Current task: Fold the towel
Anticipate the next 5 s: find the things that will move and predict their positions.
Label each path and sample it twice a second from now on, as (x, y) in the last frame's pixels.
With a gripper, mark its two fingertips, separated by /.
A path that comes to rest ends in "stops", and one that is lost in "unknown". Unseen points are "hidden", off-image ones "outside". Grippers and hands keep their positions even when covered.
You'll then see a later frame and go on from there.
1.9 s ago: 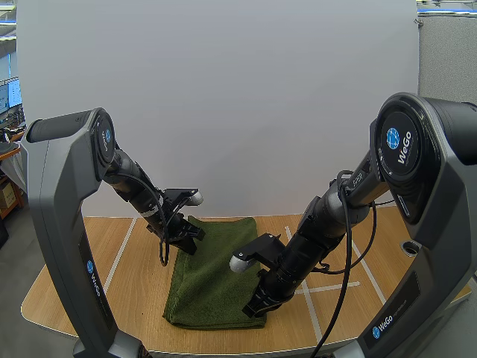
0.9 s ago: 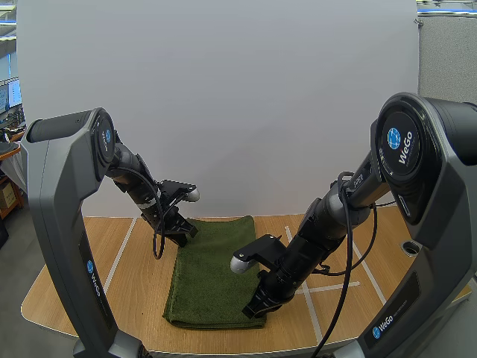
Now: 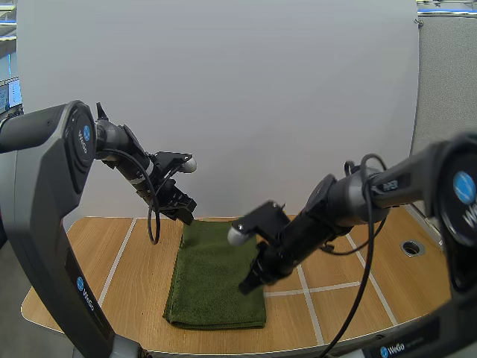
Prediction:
green towel: (216, 275) (216, 275) (216, 275) (216, 275) (216, 275) (216, 275) (216, 275) (226, 275) (239, 274) (251, 273) (253, 274)
robot's left gripper: (180, 219)/(193, 223) (179, 238)/(192, 241) (179, 254)/(193, 259) (177, 269)/(197, 276) (186, 271)/(186, 271) (183, 264)/(183, 264) (183, 264)/(183, 264) (183, 264)/(184, 264) (183, 264)/(184, 264) (180, 267)/(191, 271) (173, 272)/(192, 278)
robot's right gripper: (249, 269)/(249, 269) (257, 220)/(258, 220) (253, 200)/(271, 198) (247, 205)/(268, 205) (238, 221)/(257, 221) (238, 223)/(257, 223) (243, 224)/(251, 224) (250, 226)/(250, 226) (294, 225)/(295, 225) (323, 251)/(324, 251) (320, 255)/(337, 251)

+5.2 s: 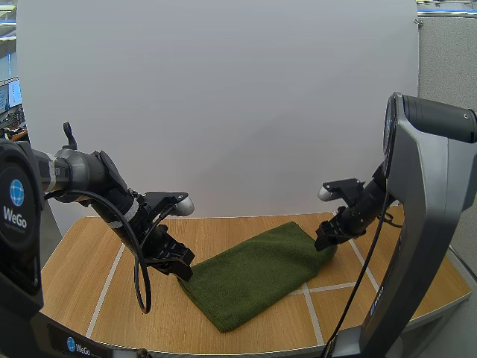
green towel: (253, 274) (253, 274) (253, 274) (252, 271) (248, 265) (244, 259) stops
robot's left gripper: (169, 266)/(187, 272) (163, 272)/(186, 279) (173, 277)/(195, 282) (184, 279)/(198, 283) (185, 267)/(185, 267) (177, 236)/(178, 236) (177, 235)/(179, 236) (163, 212)/(184, 218) (157, 252)/(179, 252) (164, 269)/(185, 268) (171, 270)/(190, 267)
robot's right gripper: (318, 245)/(341, 239) (314, 214)/(339, 203) (308, 194)/(336, 178) (307, 194)/(335, 179) (307, 194)/(335, 179) (311, 199)/(339, 182) (308, 202)/(337, 187) (309, 212)/(336, 201) stops

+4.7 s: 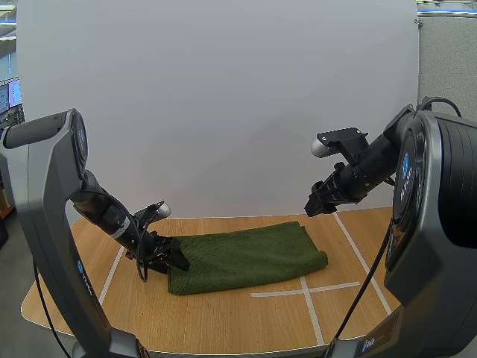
green towel: (243, 259) (244, 259) (240, 260) (233, 259) stops
robot's left gripper: (167, 271)/(188, 268) (172, 270)/(188, 267) (179, 271)/(180, 271) (166, 266)/(167, 266) (164, 239)/(179, 240) (159, 231)/(176, 232) (159, 232)/(176, 232) (159, 232)/(176, 232) (159, 232)/(176, 232) (168, 238)/(170, 238) (197, 243)/(197, 243)
robot's right gripper: (306, 210)/(333, 201) (306, 210)/(333, 201) (306, 210)/(333, 201) (306, 212)/(333, 203) (295, 231)/(318, 232) (297, 244)/(317, 247) (293, 250)/(313, 254) (277, 252)/(296, 254) (286, 256)/(288, 257) (285, 242)/(286, 242) (284, 243)/(285, 243)

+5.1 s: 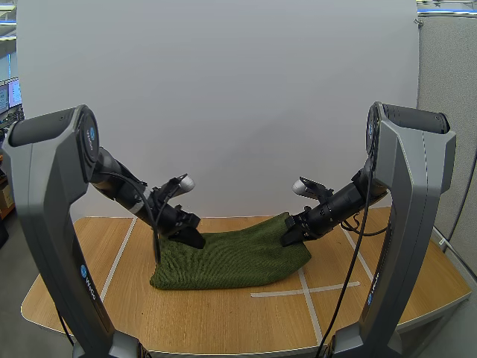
green towel: (232, 257) (232, 257) (232, 257) (228, 253) (217, 251) (209, 251) (201, 252) (189, 252) (181, 253) stops
robot's left gripper: (204, 245)/(204, 245) (225, 260)/(225, 260) (227, 267)/(227, 267) (227, 264)/(227, 264) (227, 264)/(227, 264) (223, 249)/(223, 249) (175, 219)/(175, 219) (139, 207)/(139, 207) (122, 200)/(122, 200) stops
robot's right gripper: (284, 242)/(285, 242) (283, 242)/(284, 242) (281, 242)/(282, 242) (273, 221)/(274, 221) (249, 217)/(250, 217) (222, 224)/(223, 224) (219, 222)/(220, 222) (193, 228)/(194, 228) (169, 235)/(170, 234) (169, 239)/(174, 238) (163, 218)/(186, 215)

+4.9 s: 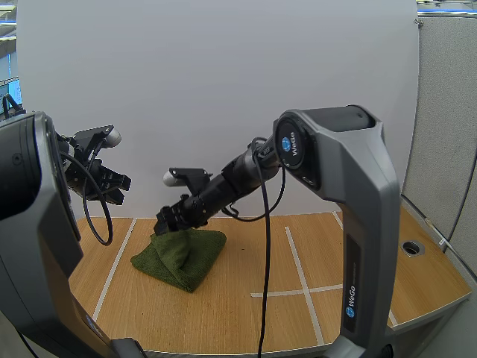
robot's left gripper: (122, 199)/(122, 199) (122, 199)/(122, 199) (144, 193)/(144, 193) (184, 193)/(184, 193) (186, 216)/(186, 216) (191, 218)/(191, 218) (195, 234)/(195, 234) (169, 238)/(169, 238) (135, 252)/(135, 252) (112, 229)/(112, 229) (146, 217)/(146, 217)
robot's right gripper: (158, 224)/(181, 221) (181, 217)/(203, 213) (209, 235)/(209, 235) (214, 250)/(214, 250) stops

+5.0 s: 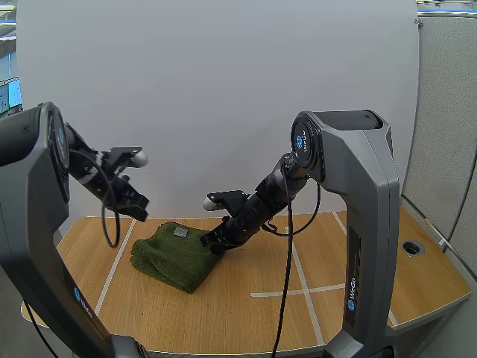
green towel: (178, 256) (178, 256) (178, 255) (177, 255) (177, 255) (177, 255) (170, 256) (180, 255) (222, 253) (240, 252) (235, 252)
robot's left gripper: (146, 217)/(146, 217) (164, 254)/(164, 254) (140, 265)/(140, 265) (140, 263)/(140, 263) (135, 215)/(135, 215) (140, 209)/(140, 209) (141, 210)/(141, 210) (141, 209)/(141, 209) (142, 210)/(142, 210) (156, 219)/(156, 219) (187, 226)/(187, 226)
robot's right gripper: (214, 251)/(214, 251) (214, 252)/(214, 252) (215, 254)/(215, 254) (214, 253)/(214, 253) (212, 228)/(235, 233) (209, 246)/(231, 256) (188, 249)/(209, 260) (215, 254)/(216, 254) (273, 241)/(274, 241) (276, 233)/(277, 233) (267, 241)/(268, 241)

